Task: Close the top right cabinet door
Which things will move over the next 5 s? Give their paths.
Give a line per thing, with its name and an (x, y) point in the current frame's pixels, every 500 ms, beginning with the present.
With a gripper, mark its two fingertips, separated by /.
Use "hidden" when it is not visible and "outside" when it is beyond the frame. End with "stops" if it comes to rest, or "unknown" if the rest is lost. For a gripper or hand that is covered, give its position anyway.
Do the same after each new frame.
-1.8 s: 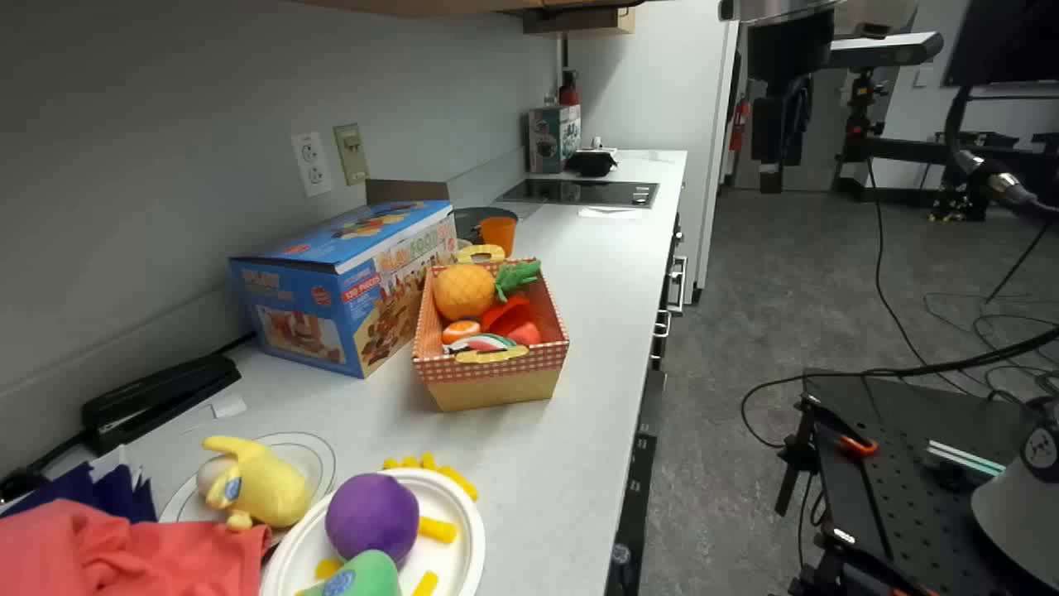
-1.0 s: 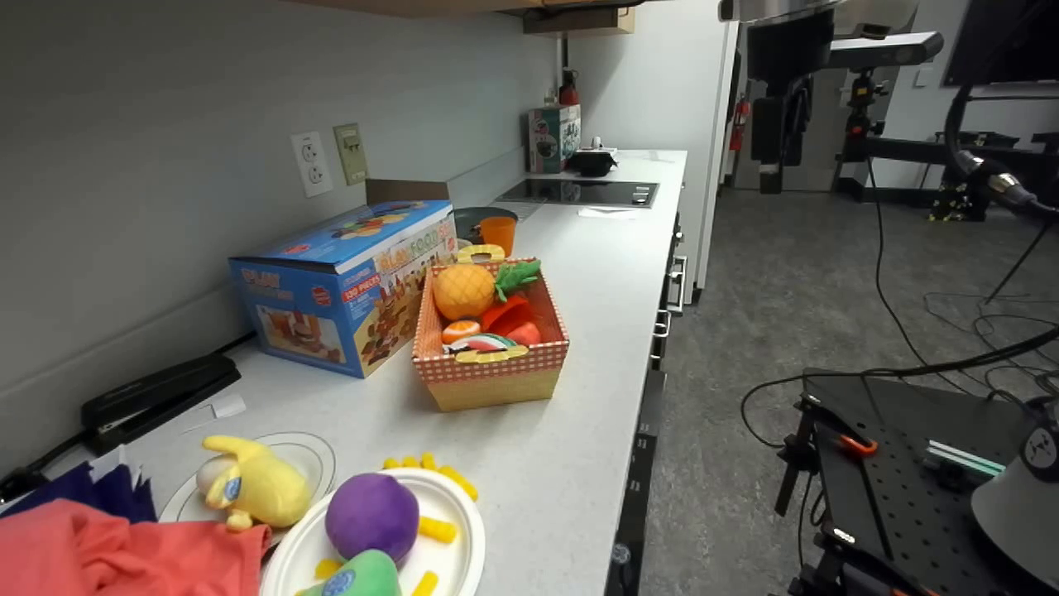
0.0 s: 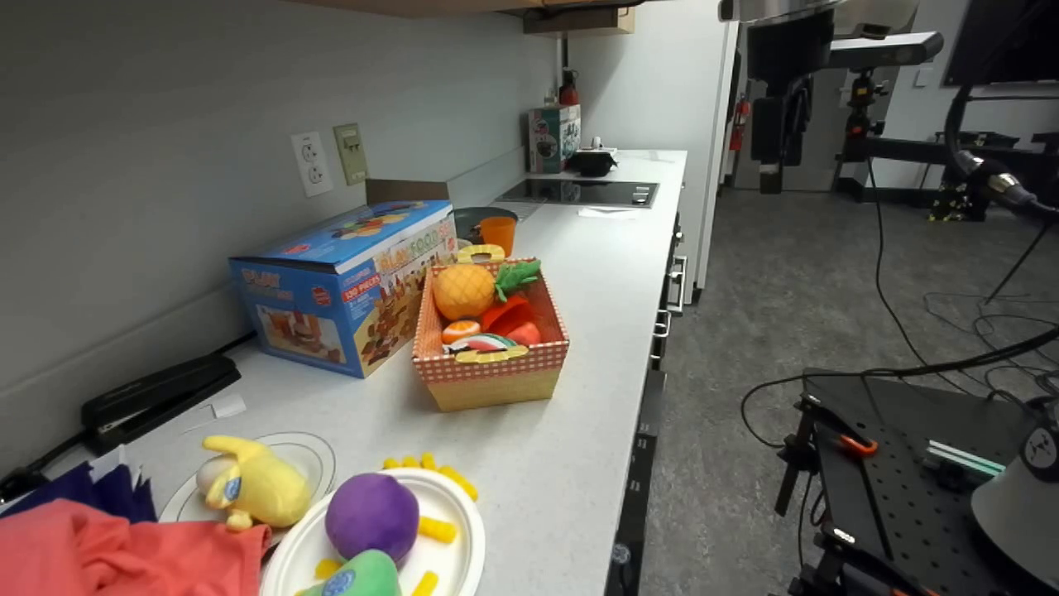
black robot gripper: (771, 190)/(789, 164) (770, 175)/(792, 155) (770, 114)/(799, 108) (771, 50)/(805, 59) (771, 12)/(809, 30) (771, 12)/(809, 30) outside outside outside outside outside

